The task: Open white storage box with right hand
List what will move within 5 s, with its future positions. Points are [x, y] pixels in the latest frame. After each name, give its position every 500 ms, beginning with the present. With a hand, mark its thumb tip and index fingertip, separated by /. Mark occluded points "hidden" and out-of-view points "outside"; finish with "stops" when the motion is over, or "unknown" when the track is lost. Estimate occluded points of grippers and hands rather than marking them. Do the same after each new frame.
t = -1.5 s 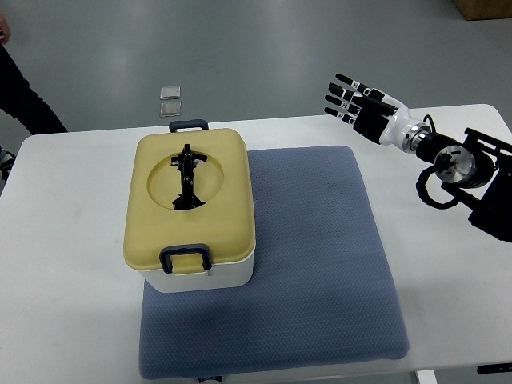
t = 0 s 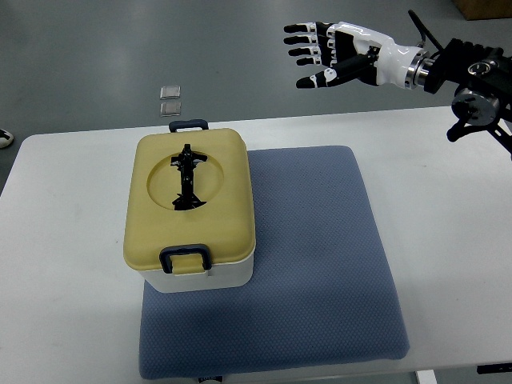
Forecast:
yellow box lid with black handle: [190, 198] [190, 198] [190, 198] [190, 198] [190, 198] [188, 199] [182, 206] [189, 180] [200, 148] [250, 135] [305, 132]
white and black robot hand: [298, 84]/[288, 53] [275, 136]/[220, 90] [226, 169]/[150, 138] [220, 172]/[148, 154] [204, 177]/[153, 169] [195, 176]/[167, 179] [189, 176]/[164, 180] [199, 142]/[173, 145] [216, 103]/[188, 106] [269, 91]/[243, 95] [325, 92]/[300, 96]

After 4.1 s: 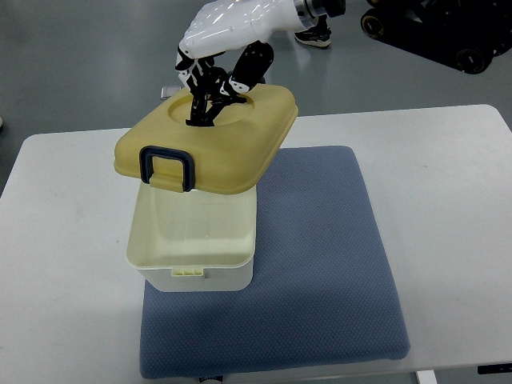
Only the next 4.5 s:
yellow box lid with black handle: [206, 138] [261, 135] [316, 132] [359, 138] [347, 173] [331, 193] [334, 198] stops
white and black robot hand: [224, 90]/[197, 94] [280, 92]/[254, 95] [336, 93]/[311, 96] [380, 103]/[357, 106] [369, 143]/[346, 145] [354, 162]/[316, 161] [347, 161]/[289, 145] [321, 136]/[280, 94] [308, 100]/[293, 59] [322, 85]/[314, 71]

